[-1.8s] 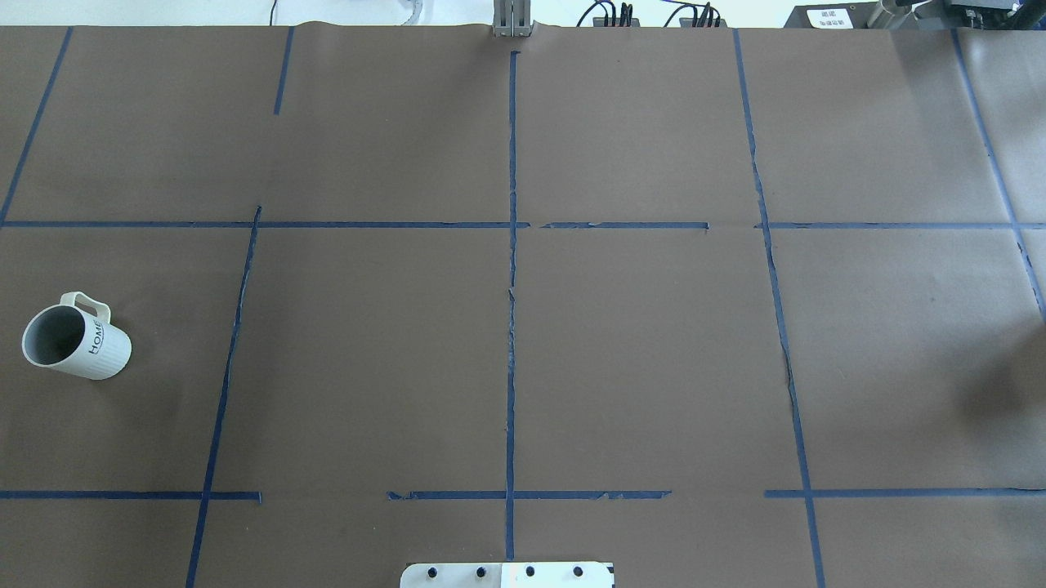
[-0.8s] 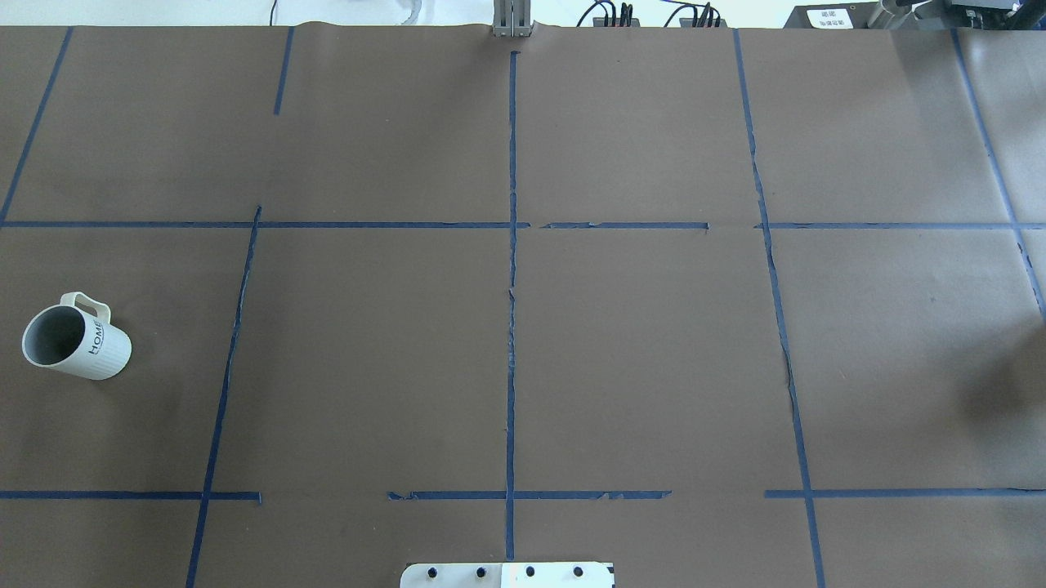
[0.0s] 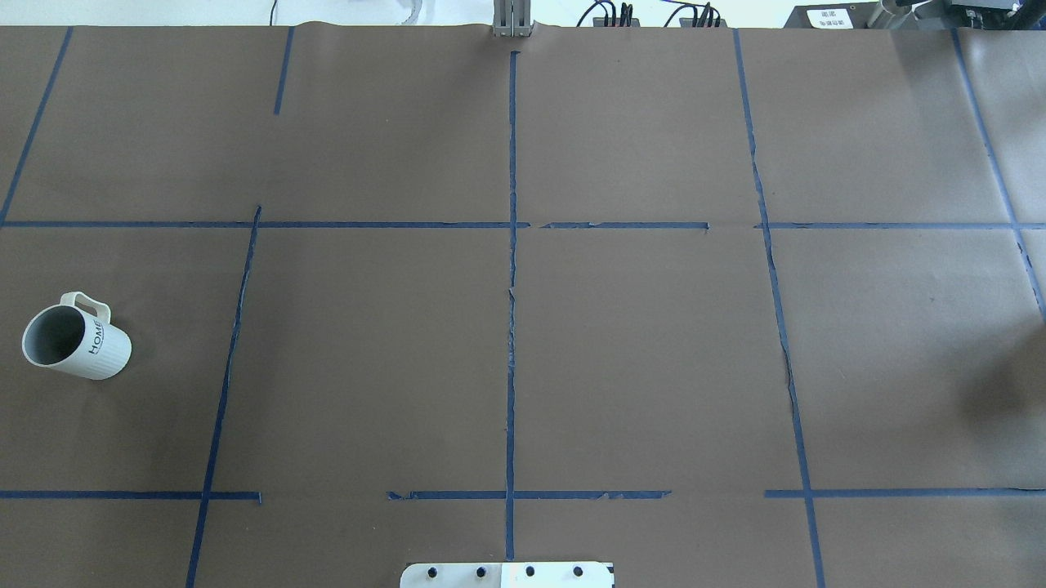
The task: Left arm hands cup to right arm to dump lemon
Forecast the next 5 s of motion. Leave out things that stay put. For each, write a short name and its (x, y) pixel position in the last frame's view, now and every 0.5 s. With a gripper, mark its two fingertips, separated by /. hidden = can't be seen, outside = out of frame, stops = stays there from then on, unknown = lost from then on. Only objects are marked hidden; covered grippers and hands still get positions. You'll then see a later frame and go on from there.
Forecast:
white mug: (78, 340) (78, 340) (78, 340) (81, 339) (143, 313) (297, 250) (426, 208) (518, 184) (549, 183) (559, 200) (575, 231)
yellow lemon: hidden hidden hidden hidden hidden hidden hidden (519, 189) (549, 188) (559, 203) (575, 234)
robot's left gripper: outside outside/(8, 299) outside/(30, 323) outside/(35, 336) (76, 293)/(79, 292) (221, 228)/(224, 228) (382, 224)/(385, 222) (482, 191)/(485, 189) (513, 191)/(516, 189) (523, 206)/(526, 205) (539, 240)/(542, 239)
robot's right gripper: outside outside outside outside outside (971, 195)/(1028, 169) (868, 158)/(927, 128) (758, 165)/(822, 134) (648, 243)/(713, 210) (583, 314)/(648, 277) (574, 315)/(640, 278)

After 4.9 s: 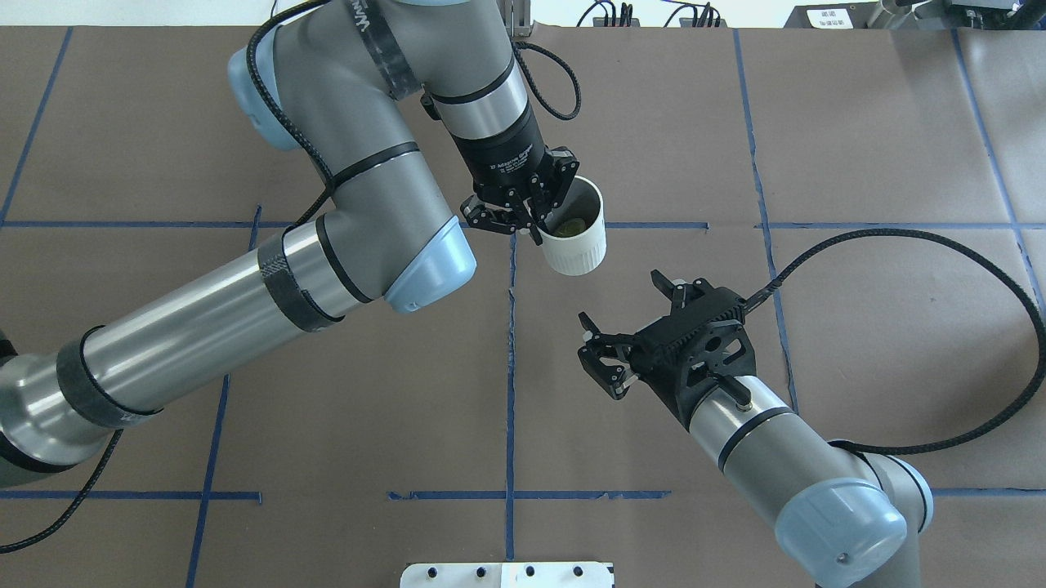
white mug: (570, 225) (587, 244) (596, 258) (605, 270) (611, 276) (616, 278) (635, 274) (731, 255) (840, 234) (914, 209) (986, 191)
yellow lemon: (570, 229) (587, 248) (596, 262) (605, 275) (611, 282) (616, 284) (634, 282) (686, 274) hidden hidden hidden
robot's left gripper: (534, 232)/(537, 231) (551, 258)/(554, 256) (557, 272)/(560, 271) (568, 289)/(571, 287) (573, 293)/(576, 291) (576, 301)/(583, 297) (546, 293)/(612, 259) (513, 284)/(592, 241) (500, 285)/(578, 243) (492, 285)/(568, 244) (491, 284)/(566, 244)
robot's right gripper: (578, 317)/(644, 280) (567, 310)/(634, 274) (568, 304)/(635, 269) (569, 304)/(636, 268) (571, 303)/(638, 268) (577, 298)/(637, 267) (592, 294)/(653, 264) (669, 272)/(732, 258) (788, 264)/(844, 257) (859, 248)/(907, 242) (932, 212)/(977, 210)

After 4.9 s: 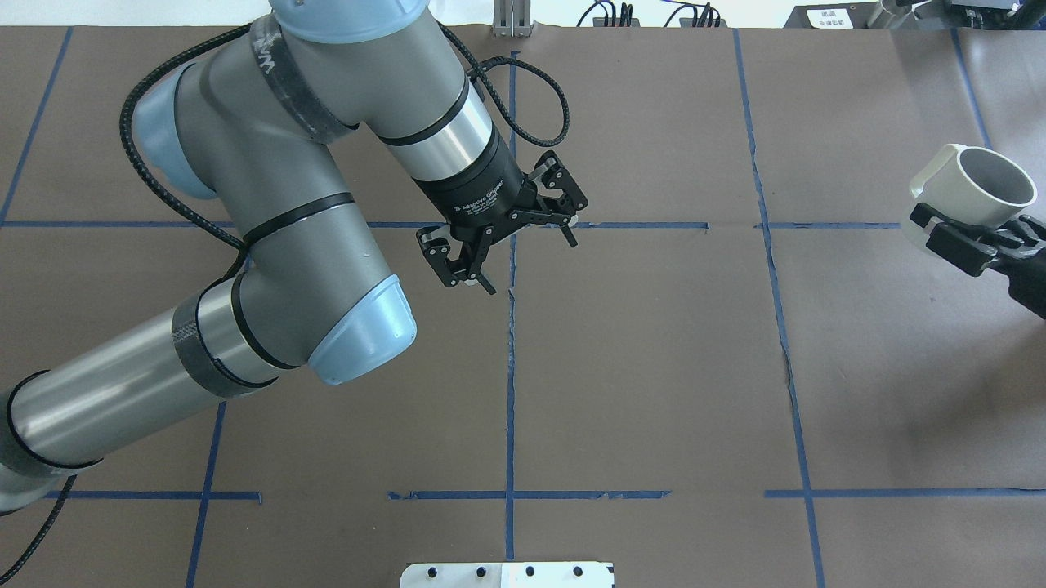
white mug: (968, 191) (1022, 191) hidden hidden hidden hidden hidden hidden hidden (1038, 83) (974, 75)
robot's left gripper: (491, 285)/(566, 245) (490, 284)/(565, 243) (490, 283)/(565, 243) (490, 283)/(566, 242) (490, 283)/(565, 242) (474, 286)/(549, 246) (468, 285)/(542, 245) (467, 283)/(541, 243) (467, 283)/(540, 243) (465, 279)/(539, 239) (463, 270)/(537, 230)
robot's right gripper: (910, 218)/(956, 215) (1005, 201)/(1038, 215) outside outside outside outside outside outside outside outside (989, 47)/(948, 109)

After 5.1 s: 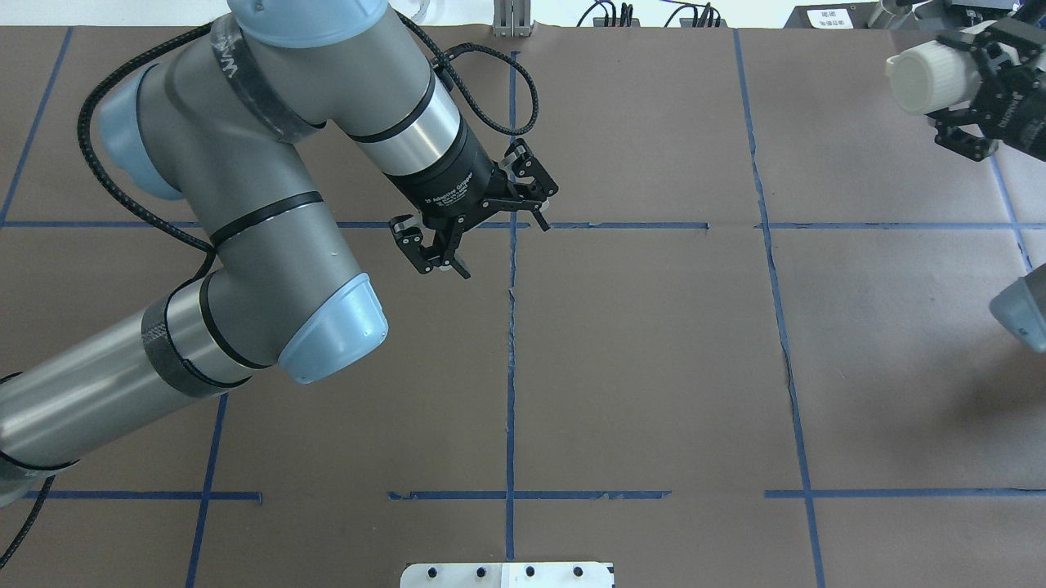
white mug: (941, 70) (853, 68) (698, 109) (637, 184) (592, 236) (573, 249) (565, 256) (561, 263) stops
robot's left gripper: (464, 268)/(537, 227) (473, 263)/(547, 221) (467, 245)/(541, 203) (447, 203)/(523, 159) (455, 207)/(530, 163) (480, 252)/(557, 214) (481, 259)/(555, 228) (489, 270)/(552, 245) (497, 279)/(549, 259) (514, 276)/(534, 269) (521, 273)/(523, 272)
robot's right gripper: (941, 46)/(915, 105) (784, 37)/(803, 80) (647, 121)/(701, 136) (583, 222)/(645, 219) (544, 251)/(610, 242) (532, 265)/(597, 252) (528, 274)/(594, 258) (528, 274)/(594, 257) (527, 273)/(593, 257) (527, 273)/(593, 257) (522, 284)/(595, 266)

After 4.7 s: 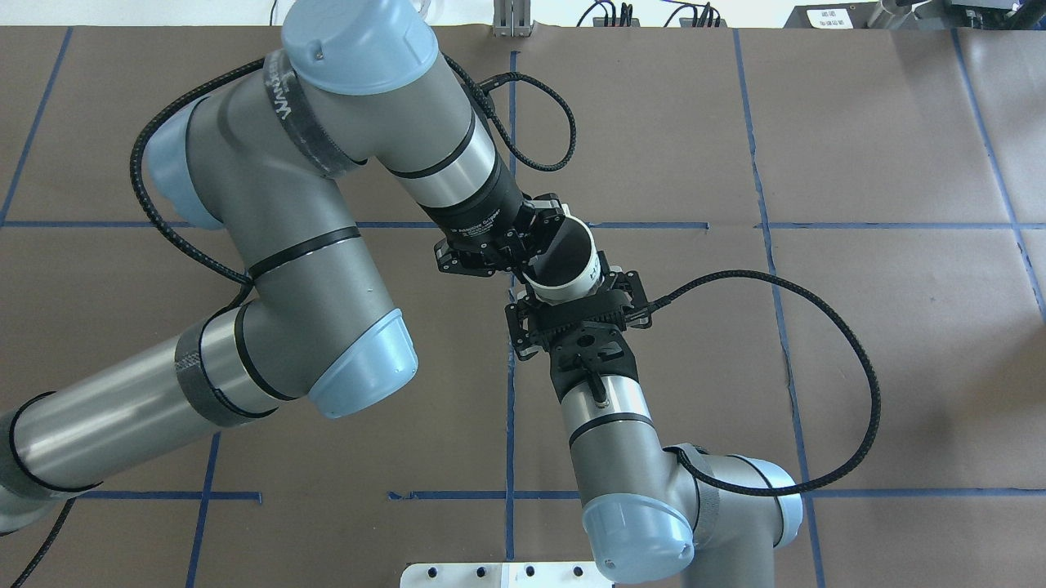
white mug: (561, 263) (556, 259) (505, 219) (360, 235) (215, 262) (119, 270) (87, 291) (80, 307) stops
robot's left gripper: (522, 274)/(526, 272) (515, 272)/(518, 271) (468, 224)/(471, 223) (320, 229)/(323, 229) (140, 248)/(143, 248) (42, 249)/(45, 250) (23, 275)/(26, 275) (13, 293)/(15, 292) (8, 291)/(25, 288) outside outside
robot's right gripper: (526, 275)/(593, 258) (522, 291)/(594, 272) (524, 300)/(596, 281) (546, 297)/(618, 280) (589, 240)/(659, 225) (683, 197)/(749, 185) (746, 201)/(812, 189) (785, 194)/(851, 186) (814, 192)/(879, 184) (914, 200)/(979, 187) (1041, 240)/outside

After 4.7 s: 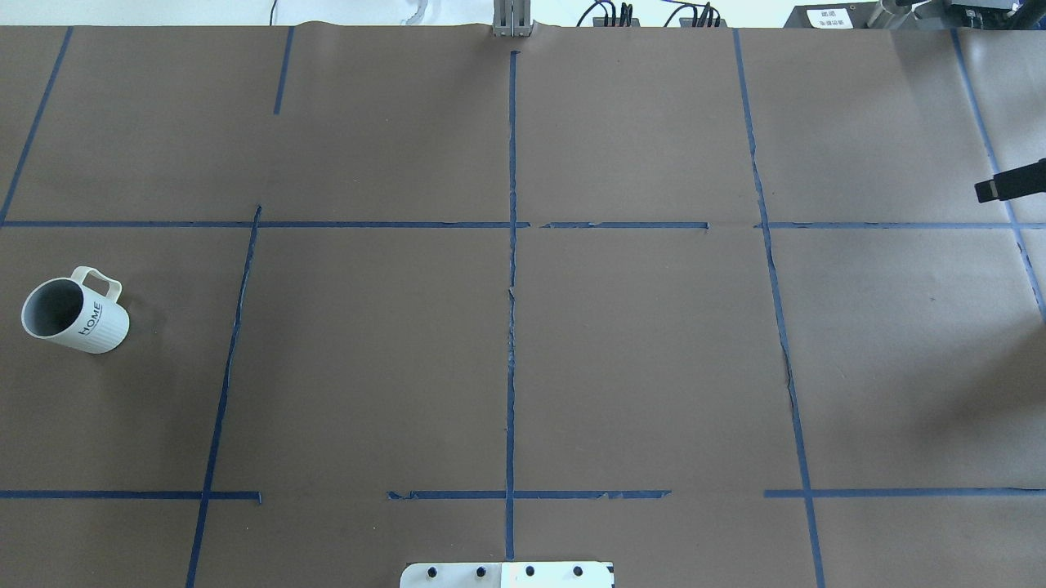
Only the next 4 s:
robot's right gripper: (973, 207)/(1039, 193) outside outside outside outside outside outside outside outside

